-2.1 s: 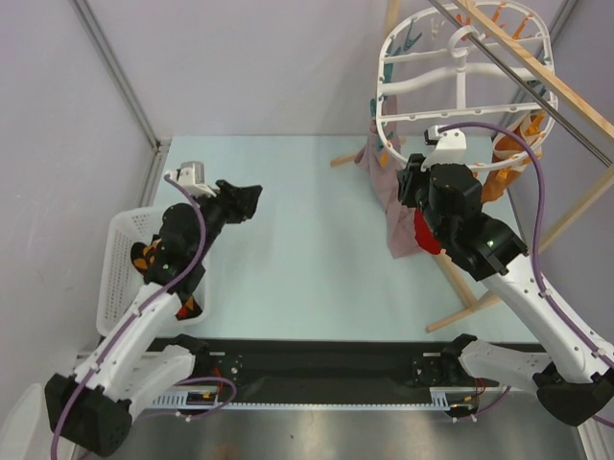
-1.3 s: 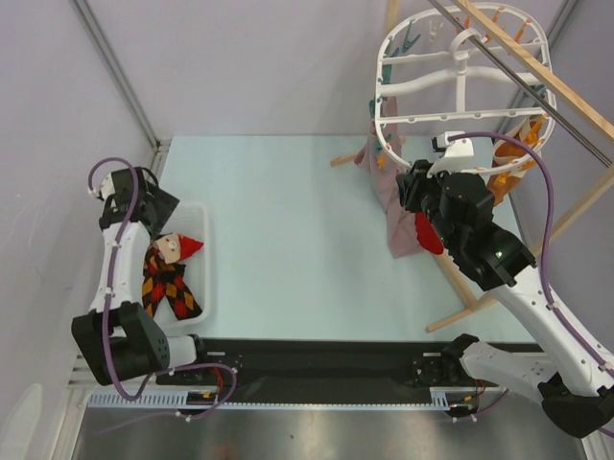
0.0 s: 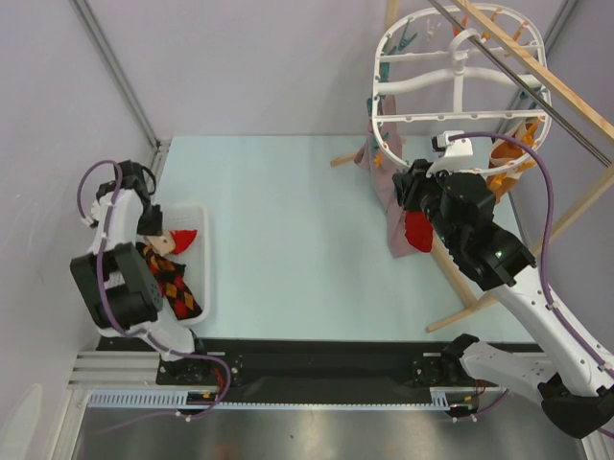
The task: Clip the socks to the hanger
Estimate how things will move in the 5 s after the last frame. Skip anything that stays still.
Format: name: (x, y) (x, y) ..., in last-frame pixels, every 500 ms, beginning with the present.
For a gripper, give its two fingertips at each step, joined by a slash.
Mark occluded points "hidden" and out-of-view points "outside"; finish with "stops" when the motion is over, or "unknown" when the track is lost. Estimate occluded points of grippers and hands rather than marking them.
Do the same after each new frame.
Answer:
red and beige Santa sock: (170, 241) (206, 228) (318, 238) (360, 253) (365, 248) (362, 244) (363, 235) (364, 236) (367, 237) (368, 235) (376, 225)
white round clip hanger: (461, 88) (460, 88) (451, 89) (432, 94) (424, 98) (424, 99) (423, 100) (425, 100) (435, 100) (443, 100) (441, 97)
robot's left gripper: (159, 234)/(159, 234) (210, 193)/(210, 193) (327, 224)/(327, 224) (363, 238)/(363, 238) (369, 229)/(369, 229) (370, 218)/(370, 218) (369, 208)/(369, 208) (374, 208)/(374, 208) (376, 210)/(376, 210) (376, 211)/(371, 216) (357, 190)/(359, 202)
robot's right gripper: (396, 176)/(405, 176) (393, 176)/(402, 175) (388, 176)/(396, 175) (378, 181)/(385, 179) (376, 184)/(383, 182) (376, 185)/(383, 183) (377, 186)/(383, 184) (378, 186)/(385, 184) (379, 186)/(386, 184) (371, 195)/(393, 189) (387, 190)/(414, 186)

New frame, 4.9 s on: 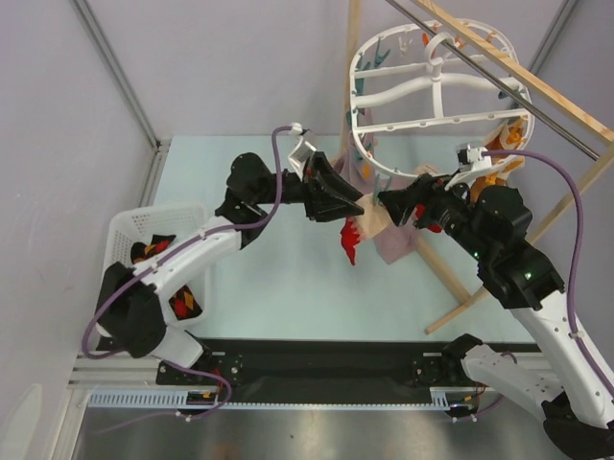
red and beige Santa sock: (363, 224) (429, 228) (411, 228) (408, 216) (404, 216) (404, 222) (413, 248) (419, 245) (431, 254) (432, 251) (438, 247)
white round clip hanger: (441, 99) (437, 90) (435, 89) (436, 89) (431, 95) (428, 111) (439, 128) (443, 130) (444, 129) (442, 125) (427, 118)
robot's left gripper: (365, 198)/(364, 209) (348, 183)/(356, 197) (364, 172)/(373, 184) (374, 163)/(382, 172) (375, 171)/(376, 173) (372, 177)/(374, 179) (377, 200)/(378, 202) (381, 203)/(383, 205) (383, 204)/(385, 206) (387, 203)/(388, 205) (396, 206)/(397, 208)
robot's right gripper: (382, 192)/(409, 187) (399, 184)/(427, 183) (409, 182)/(437, 182) (407, 184)/(434, 183) (406, 185)/(433, 183) (406, 192)/(430, 190) (427, 215)/(456, 214) (420, 232)/(442, 229) (410, 200)/(415, 210) (417, 189)/(422, 199) (395, 200)/(404, 208)

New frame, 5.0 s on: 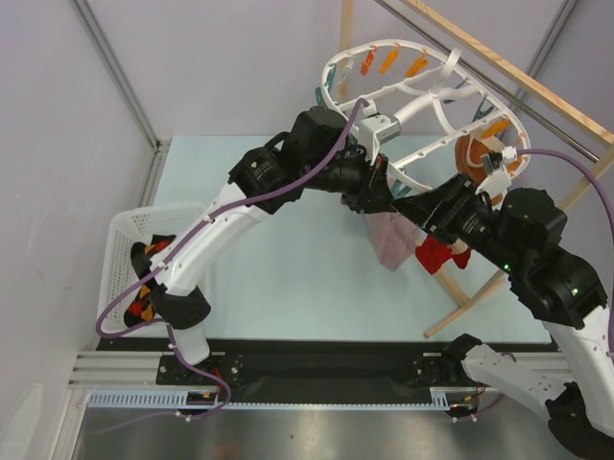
red and beige Santa sock: (438, 246) (428, 239) (437, 236) (438, 235) (436, 230) (433, 225) (433, 226) (436, 230) (436, 223) stops
white round clip hanger: (426, 117) (428, 115) (428, 112) (427, 110) (428, 109) (430, 109) (433, 108) (433, 106) (434, 103) stops
robot's left gripper: (396, 206)/(397, 207) (396, 204)/(398, 205) (399, 199)/(400, 201) (398, 196)/(400, 197) (399, 193)/(401, 194) (395, 193)/(402, 199) (327, 177)/(342, 191) (213, 200)/(236, 196) (154, 246)/(174, 228) (159, 236)/(184, 230) (155, 242)/(172, 240)
robot's right gripper: (394, 200)/(403, 208) (397, 192)/(407, 200) (401, 180)/(410, 189) (398, 173)/(408, 183) (395, 168)/(405, 176) (397, 168)/(404, 173) (395, 169)/(401, 174) (398, 172)/(405, 175) (402, 171)/(408, 175) stops

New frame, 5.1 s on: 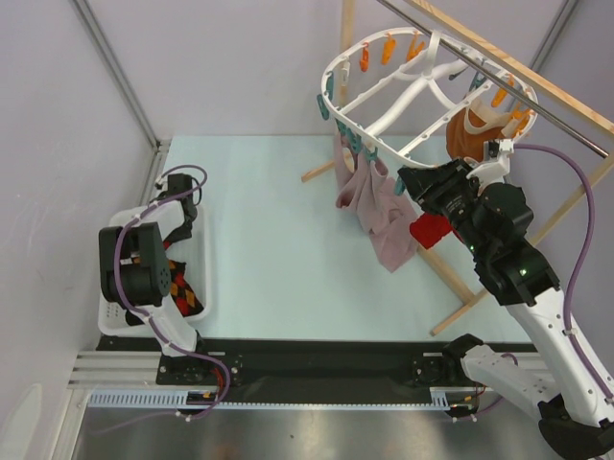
black, red and orange argyle sock: (152, 279) (152, 279) (152, 279) (152, 279) (191, 264) (260, 238) (314, 221) (342, 219) (356, 213) (364, 218) (367, 218)
robot's left gripper: (156, 243)/(172, 241) (158, 244)/(182, 241) (154, 243)/(178, 240) (154, 252)/(163, 251) (161, 229)/(161, 229) (226, 186)/(226, 186) (315, 204)/(315, 204) (340, 205)/(340, 205) (352, 200)/(352, 200) (359, 206)/(359, 206) (363, 205)/(363, 205)

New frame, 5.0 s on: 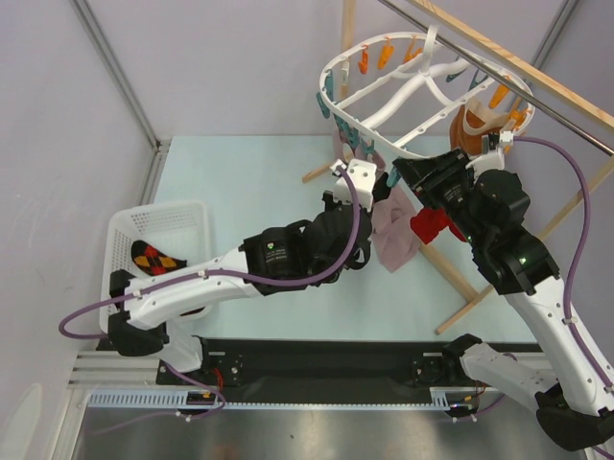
red and beige Santa sock: (436, 218) (434, 218) (434, 218) (436, 218) (434, 218) (434, 220) (426, 219) (422, 214) (415, 217) (408, 223) (410, 223)
black, red and orange argyle sock: (367, 218) (370, 218) (370, 218) (367, 216) (368, 218) (369, 216) (376, 211) (375, 206) (372, 204) stops
white round clip hanger: (427, 97) (426, 97) (426, 97) (426, 97) (426, 98) (425, 98) (427, 89) (429, 83) (431, 85) stops
robot's left gripper: (363, 205)/(363, 205) (368, 202)/(368, 202) (369, 197)/(369, 197) (369, 193)/(369, 193) (369, 205)/(369, 205) (370, 202)/(370, 202) (369, 198)/(376, 200) (330, 189)/(357, 197) (274, 140)/(299, 146) (310, 112)/(327, 120) (327, 83)/(340, 90)
robot's right gripper: (398, 162)/(402, 167) (397, 162)/(402, 167) (397, 162)/(401, 167) (397, 162)/(401, 167) (397, 162)/(401, 167) (399, 162)/(403, 167) (395, 157)/(407, 173) (403, 163)/(419, 179) (411, 175)/(435, 184) (417, 191)/(442, 188) (430, 201)/(454, 193)

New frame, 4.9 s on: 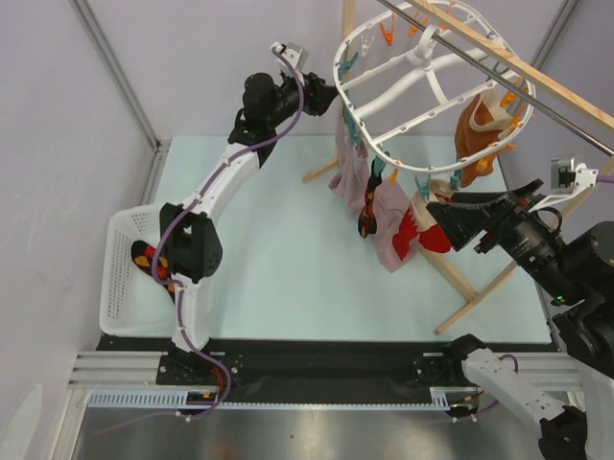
red and beige Santa sock: (411, 225) (406, 215) (406, 217) (420, 224) (434, 230) hidden hidden (472, 230) hidden (449, 228) (436, 222)
black, red and orange argyle sock: (369, 200) (368, 200) (369, 200) (382, 208) (403, 217) (429, 229) (433, 243) (425, 236) (420, 234) (413, 240) (404, 237)
white round clip hanger: (434, 85) (434, 85) (433, 85) (428, 89) (422, 99) (415, 115) (406, 118) (405, 105) (409, 105) (415, 105) (417, 103)
robot's left gripper: (325, 82)/(339, 89) (333, 86)/(344, 93) (340, 81)/(348, 87) (346, 102)/(349, 104) (333, 115)/(337, 117) (341, 162)/(346, 165) (342, 180)/(347, 183) (315, 178)/(336, 190) (266, 194)/(289, 197) (306, 184)/(322, 199) (313, 162)/(325, 179)
robot's right gripper: (429, 200)/(453, 192) (430, 203)/(454, 194) (429, 203)/(454, 194) (427, 204)/(450, 196) (423, 207)/(444, 200) (400, 195)/(415, 192) (368, 193)/(381, 191) (386, 179)/(406, 179) (402, 196)/(428, 194) (407, 200)/(435, 199) (412, 197)/(440, 197)

